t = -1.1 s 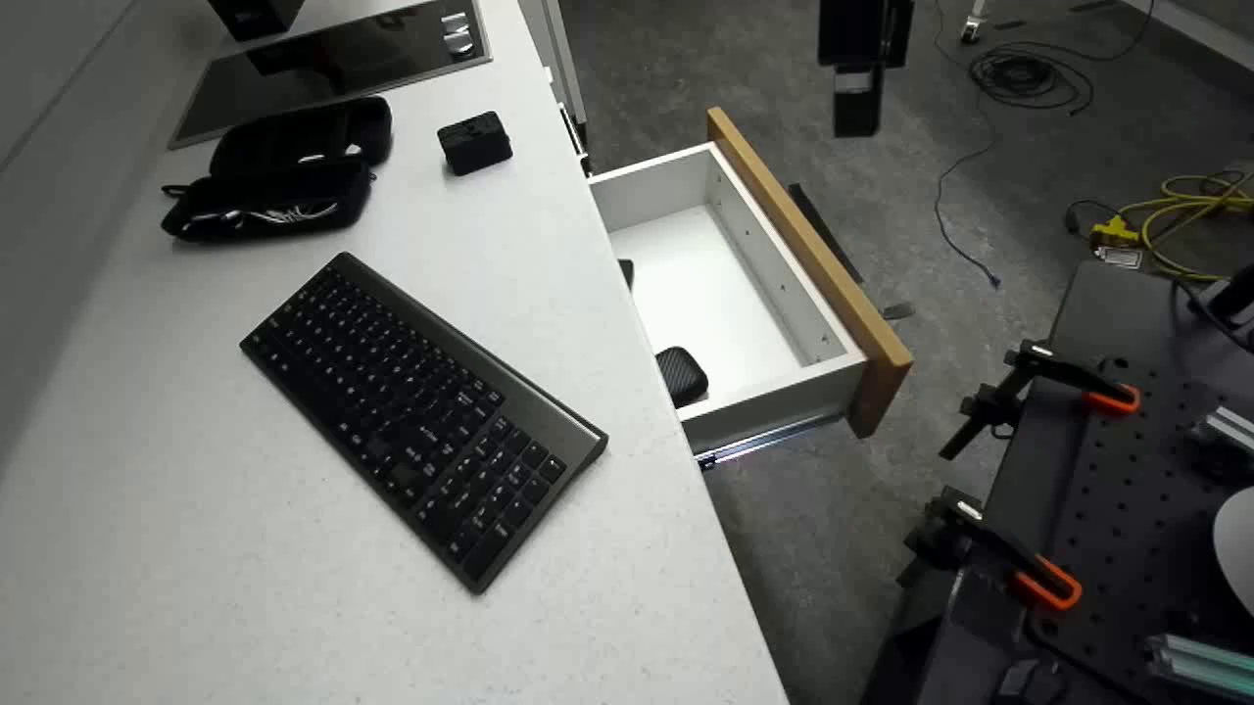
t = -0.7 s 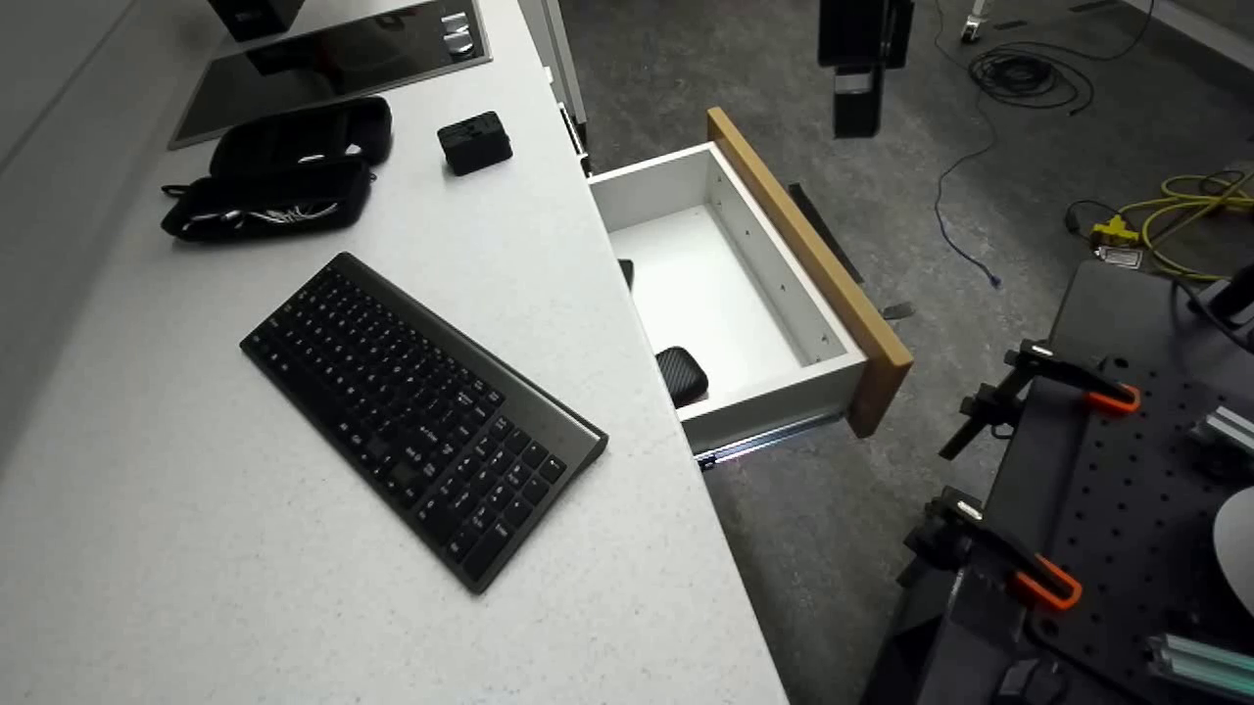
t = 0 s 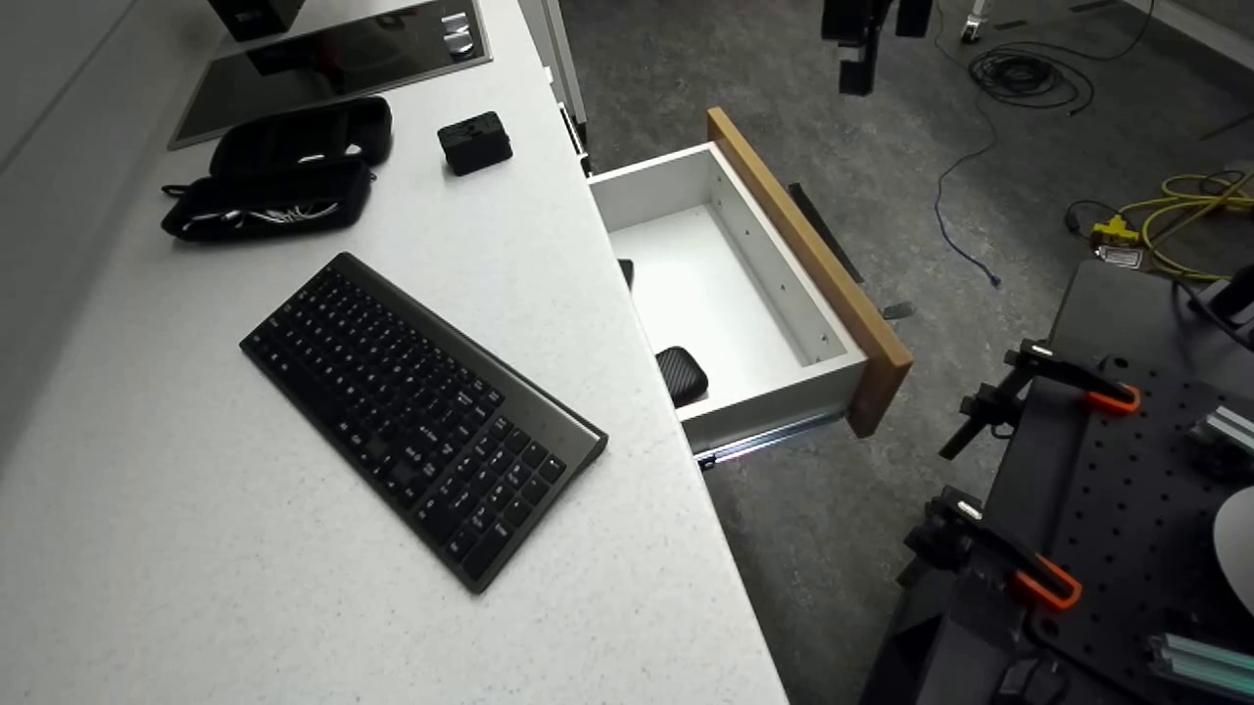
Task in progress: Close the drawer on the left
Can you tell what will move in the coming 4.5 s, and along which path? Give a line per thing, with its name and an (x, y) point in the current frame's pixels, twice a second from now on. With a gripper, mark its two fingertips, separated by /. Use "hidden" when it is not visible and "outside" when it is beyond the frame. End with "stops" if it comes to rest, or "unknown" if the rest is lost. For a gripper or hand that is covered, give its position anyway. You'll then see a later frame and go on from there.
white drawer with wooden front: (729, 288) (729, 288) (729, 288) (729, 288) (729, 288) (721, 290) (679, 302) (630, 316) (621, 319) (613, 321)
black robot gripper: (854, 92)/(911, 35) (887, 137)/(956, 92) (882, 157)/(950, 114) (870, 171)/(939, 130) (846, 206)/(913, 176) (794, 225)/(856, 210) (740, 235)/(798, 229) (693, 247)/(754, 242) (685, 251)/(746, 246) (678, 255)/(739, 251)

